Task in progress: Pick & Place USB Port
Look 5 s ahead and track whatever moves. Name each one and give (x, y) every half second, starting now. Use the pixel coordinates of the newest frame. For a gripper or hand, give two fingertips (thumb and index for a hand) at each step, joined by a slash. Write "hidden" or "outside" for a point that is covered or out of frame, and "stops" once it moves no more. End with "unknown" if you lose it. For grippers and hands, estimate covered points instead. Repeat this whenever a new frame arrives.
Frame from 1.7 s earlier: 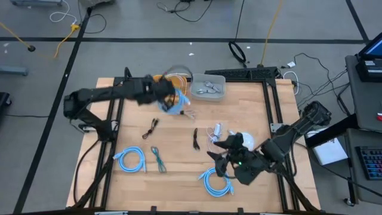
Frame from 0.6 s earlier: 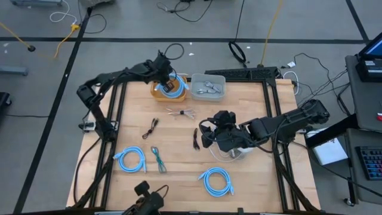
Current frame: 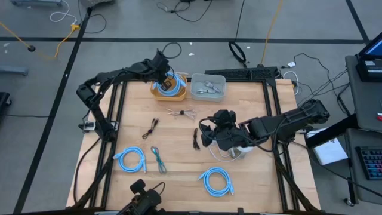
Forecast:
bundled black cable: (151, 128) (151, 128) (151, 128) (151, 128) (151, 128) hidden hidden (180, 99) (181, 107) (184, 113) (189, 110)
robot's left gripper: (163, 77)/(164, 78) (157, 75)/(160, 78) (160, 76)/(161, 78) (149, 105)/(151, 110) (141, 124)/(144, 128) (146, 129)/(151, 134) (152, 133)/(154, 135) (175, 113)/(176, 114) (182, 111)/(182, 112) (185, 121)/(186, 122) (189, 116)/(189, 116)
robot's right gripper: (199, 123)/(207, 117) (199, 122)/(207, 117) (197, 122)/(205, 116) (197, 126)/(204, 120) (196, 123)/(204, 117) (196, 123)/(204, 117) (196, 123)/(204, 117) (195, 120)/(202, 116) (187, 114)/(191, 110) (185, 108)/(188, 104) (185, 109)/(187, 106)

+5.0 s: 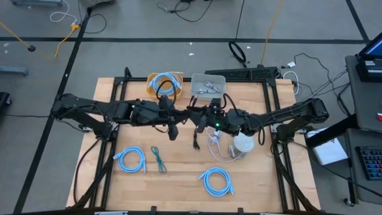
bundled black cable: (189, 110) (201, 98) (209, 89) hidden hidden hidden hidden hidden hidden (211, 96) (211, 96)
robot's left gripper: (189, 116)/(189, 116) (189, 116)/(190, 117) (176, 114)/(181, 123) (177, 122)/(180, 128) (176, 129)/(178, 135) (176, 129)/(178, 134) (175, 129)/(177, 134) (174, 129)/(176, 134) (174, 129)/(176, 134) (167, 119)/(169, 124) (179, 116)/(178, 121)
robot's right gripper: (185, 109)/(187, 106) (188, 107)/(188, 107) (211, 82)/(211, 82) (206, 91)/(206, 91) (207, 87)/(207, 86) (209, 83)/(209, 83) (211, 88)/(211, 88) (209, 90)/(209, 90) (206, 92)/(208, 87) (198, 95)/(205, 87) (219, 125)/(226, 115)

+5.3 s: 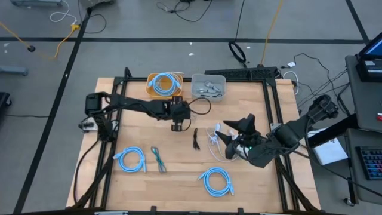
bundled pale pink cable: (181, 113) (182, 113) (181, 112) (195, 87) (211, 82) (209, 88) stops
human hand: outside outside outside outside (195, 213)/(192, 210) (196, 211)/(193, 207) (199, 207)/(195, 201) outside outside outside outside
robot's left gripper: (184, 111)/(183, 116) (180, 112)/(180, 116) (183, 120)/(183, 120) (196, 89)/(196, 89) (208, 81)/(208, 81) (206, 87)/(206, 87) (207, 82)/(208, 87) (202, 91)/(203, 97) (180, 125)/(181, 128) (163, 162)/(164, 163) (174, 174)/(176, 176)
robot's right gripper: (216, 131)/(223, 122) (212, 133)/(219, 124) (212, 132)/(219, 122) (213, 140)/(219, 130) (214, 145)/(219, 136) (213, 145)/(218, 136) (213, 145)/(218, 136) (212, 143)/(218, 134) (214, 148)/(219, 137) (224, 159)/(226, 147) (229, 181)/(231, 172)

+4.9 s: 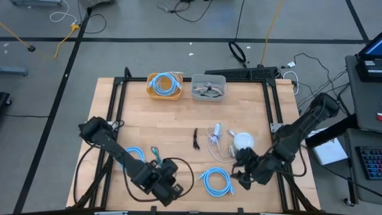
coiled blue cable: (217, 182) (217, 182) (214, 183) (211, 183) (211, 183) (212, 181) (214, 179) (214, 180) (212, 182) (209, 179) (206, 168)
robot's left gripper: (173, 177)/(174, 178) (183, 169)/(185, 172) (189, 169)/(191, 172) (196, 173)/(198, 176) (188, 202)/(189, 202) (198, 193)/(198, 193) (203, 185)/(203, 185) (206, 189)/(206, 189) (205, 191)/(205, 191) (183, 175)/(186, 178) (176, 145)/(179, 150)
robot's right gripper: (230, 176)/(233, 167) (231, 181)/(234, 174) (226, 188)/(228, 182) (222, 186)/(224, 181) (222, 187)/(224, 183) (223, 188)/(225, 184) (224, 185)/(227, 180) (223, 180)/(224, 178) (222, 181)/(222, 180) (220, 174)/(221, 173) (220, 163)/(221, 162)

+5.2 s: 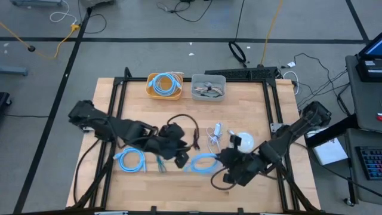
coiled blue cable: (204, 163) (204, 158) (205, 153) (195, 138) (185, 124) (174, 100) (166, 78) (164, 79) (166, 82) (161, 84) (164, 85)
robot's left gripper: (187, 145)/(190, 150) (188, 143)/(193, 150) (191, 148)/(194, 156) (196, 150)/(199, 157) (188, 140)/(189, 141) (168, 93)/(169, 95) (158, 73)/(158, 74) (162, 75)/(163, 76) (165, 78)/(165, 79) (159, 84)/(159, 85) (165, 85)/(165, 86)
robot's right gripper: (215, 156)/(215, 155) (215, 148)/(215, 146) (215, 147)/(216, 146) (212, 150)/(213, 149) (208, 163)/(208, 157) (210, 173)/(210, 161) (205, 144)/(209, 134) (202, 131)/(207, 123) (204, 134)/(210, 125) stops

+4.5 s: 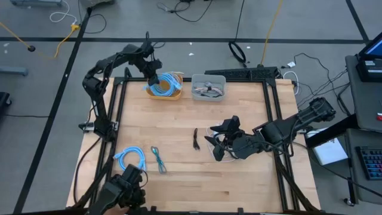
bundled teal cable: (159, 159) (159, 159) (159, 159) (159, 159) (159, 159) (159, 159) (159, 159) (159, 159) (159, 159) (160, 159) (172, 152)
robot's left gripper: (159, 84)/(159, 85) (165, 85)/(165, 86) (164, 83)/(165, 85) (162, 78)/(165, 84) (164, 79)/(166, 84) (158, 70)/(162, 77) (160, 92)/(162, 97) (150, 144)/(154, 148) (156, 162)/(162, 163) (158, 166)/(164, 166) (173, 158)/(173, 158)
robot's right gripper: (204, 136)/(210, 128) (204, 134)/(209, 127) (203, 134)/(209, 127) (203, 134)/(208, 127) (203, 134)/(208, 127) (203, 134)/(208, 127) (208, 132)/(214, 126) (206, 132)/(212, 128) (200, 121)/(206, 115) (206, 127)/(209, 118) (214, 133)/(216, 124)

